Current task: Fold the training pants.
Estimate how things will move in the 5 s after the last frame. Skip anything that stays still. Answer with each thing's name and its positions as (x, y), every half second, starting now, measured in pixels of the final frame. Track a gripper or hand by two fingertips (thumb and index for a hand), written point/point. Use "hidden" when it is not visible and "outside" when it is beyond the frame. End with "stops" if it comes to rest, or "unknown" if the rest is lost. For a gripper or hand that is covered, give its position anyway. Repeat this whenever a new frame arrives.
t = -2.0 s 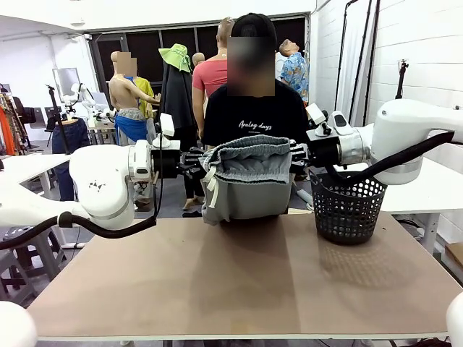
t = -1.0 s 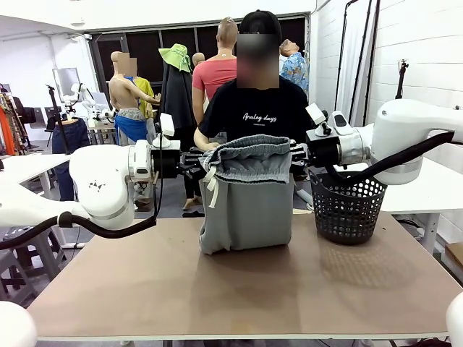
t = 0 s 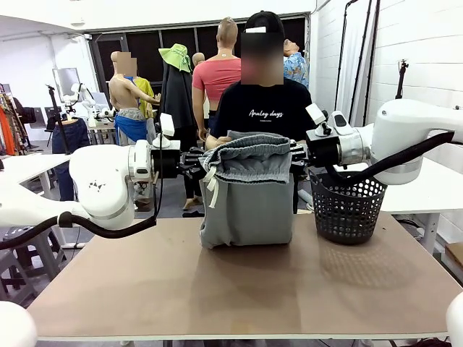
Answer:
hand on the left: (231, 138)/(233, 143) (236, 134)/(241, 137) (233, 132)/(238, 135) (223, 127)/(228, 131) (209, 121)/(214, 125) (200, 121)/(205, 126) (197, 130)/(202, 137) (196, 131)/(200, 138) (196, 129)/(200, 136) (199, 130)/(205, 137) (214, 124)/(225, 129)
hand on the right: outside outside (275, 134)/(271, 134) (274, 129)/(269, 131) (271, 120)/(267, 124) (271, 119)/(267, 124) (259, 133)/(268, 151) (258, 136)/(265, 146) (245, 130)/(255, 143) (244, 129)/(248, 136) (247, 129)/(250, 138)

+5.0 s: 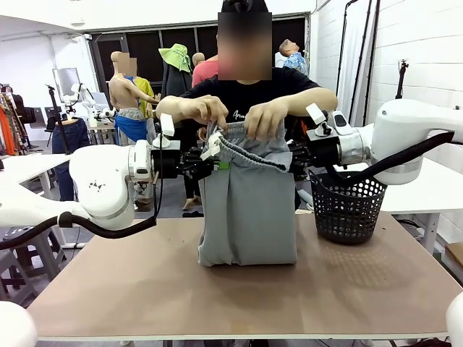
hand on the left: (214, 124)/(225, 129) (210, 123)/(219, 127) (199, 124)/(204, 129) (213, 127)/(220, 133) (226, 130)/(235, 137) (237, 132)/(247, 139) (243, 131)/(254, 138) (244, 131)/(252, 139) (244, 134)/(252, 141) (243, 133)/(251, 140) (243, 129)/(250, 137)
hand on the right: (247, 129)/(250, 138) (240, 129)/(246, 145) (237, 123)/(246, 142) (242, 126)/(248, 142) (247, 128)/(250, 142) (252, 130)/(253, 141) (256, 128)/(256, 140) (271, 118)/(283, 118) outside outside (311, 190)/(314, 201)

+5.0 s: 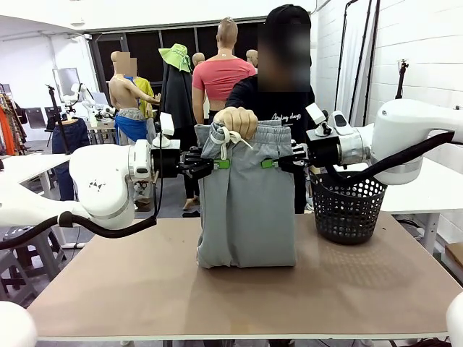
hand on the right: (311, 190)/(314, 201) (309, 199)/(312, 208) (307, 204)/(311, 212) (306, 206)/(307, 213) stops
robot's left gripper: (227, 163)/(227, 162) (227, 163)/(227, 162) (227, 163)/(227, 162) (227, 163)/(227, 162) (225, 166)/(223, 158) (219, 169)/(215, 154) (214, 171)/(210, 155) (210, 167)/(204, 151) (204, 163)/(195, 147) stops
robot's right gripper: (262, 162)/(262, 163) (262, 162)/(262, 163) (262, 162)/(262, 163) (262, 161)/(262, 163) (264, 158)/(266, 166) (268, 154)/(272, 169) (272, 151)/(275, 166) (277, 146)/(278, 161) (282, 145)/(282, 161) (284, 144)/(282, 160) (287, 142)/(283, 157)

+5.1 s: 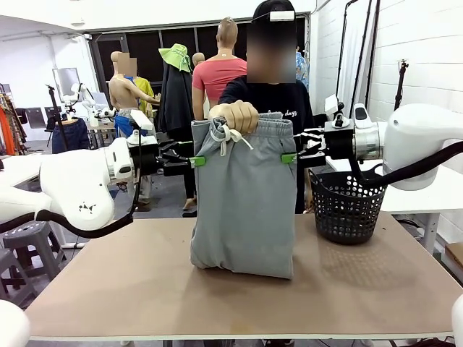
hand on the left: (245, 122)/(252, 131) (246, 122)/(254, 130) (252, 121)/(259, 130) (253, 122)/(260, 131) (251, 122)/(258, 131) (249, 121)/(257, 130) (249, 119)/(256, 128) (248, 118)/(255, 127) (247, 123)/(253, 132) (246, 124)/(253, 133) (255, 119)/(257, 120)
robot's left gripper: (203, 160)/(192, 146) (204, 161)/(195, 148) (208, 163)/(203, 147) (210, 168)/(208, 153) (218, 167)/(213, 153) (233, 165)/(227, 152) (234, 157)/(227, 147) (230, 148)/(226, 144) (231, 153)/(230, 153) stops
robot's right gripper: (287, 142)/(283, 157) (284, 143)/(282, 157) (281, 146)/(282, 160) (276, 148)/(278, 162) (270, 148)/(272, 162) (269, 147)/(270, 160) (267, 148)/(268, 159) (263, 148)/(263, 152) (262, 149)/(262, 150) (263, 154)/(263, 155) (263, 153)/(263, 153)

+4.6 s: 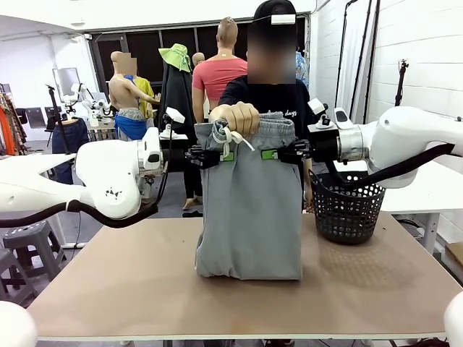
hand on the left: (247, 124)/(253, 132) (257, 118)/(258, 117) (268, 112)/(263, 101) outside outside outside outside outside outside outside outside
hand on the right: (305, 205)/(306, 213) (305, 206)/(306, 213) (305, 206)/(306, 213) (305, 207)/(305, 213) (304, 208)/(304, 214) (303, 208)/(304, 214) (302, 208)/(303, 214) (302, 208)/(302, 213) (305, 206)/(307, 213) (309, 193)/(314, 201) (309, 178)/(317, 186)

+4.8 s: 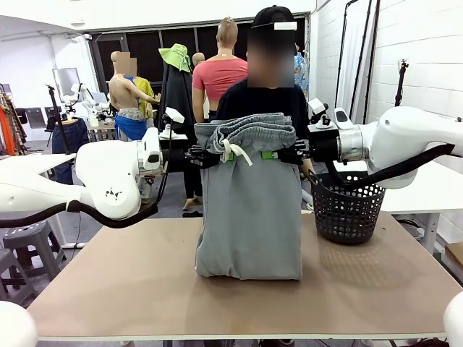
grey training pants: (250, 198) (249, 198) (249, 198) (244, 194) (234, 190) (236, 188) (237, 185) (238, 179) (238, 170) (238, 172) (238, 183)
black perforated basket: (347, 207) (347, 207) (347, 207) (345, 200) (337, 169) (352, 163) (366, 156) (374, 155) (377, 158) stops
hand on the left: outside outside (311, 166)/(310, 179) (314, 170)/(317, 187) (318, 151)/(327, 162) (344, 145)/(351, 155) (370, 138)/(375, 149) (383, 138)/(387, 148) (387, 142)/(391, 151) (348, 177)/(348, 187) (302, 215)/(297, 225)
hand on the right: (309, 178)/(317, 186) outside outside (347, 163)/(358, 170) outside outside outside outside (361, 134)/(367, 137) outside outside
robot's left gripper: (230, 155)/(230, 155) (230, 155)/(230, 155) (231, 156)/(230, 155) (226, 148)/(226, 147) (219, 140)/(218, 139) (220, 142)/(219, 141) (220, 138)/(219, 137) (221, 130)/(220, 130) (219, 119)/(218, 119) (218, 130)/(217, 130) (220, 146)/(219, 146)
robot's right gripper: (263, 153)/(263, 153) (263, 153)/(263, 153) (262, 153)/(262, 154) (252, 145)/(252, 146) (246, 143)/(246, 144) (247, 143)/(247, 144) (248, 136)/(247, 137) (248, 127)/(248, 128) (247, 118)/(246, 119) (246, 127)/(246, 128) (248, 144)/(248, 145)

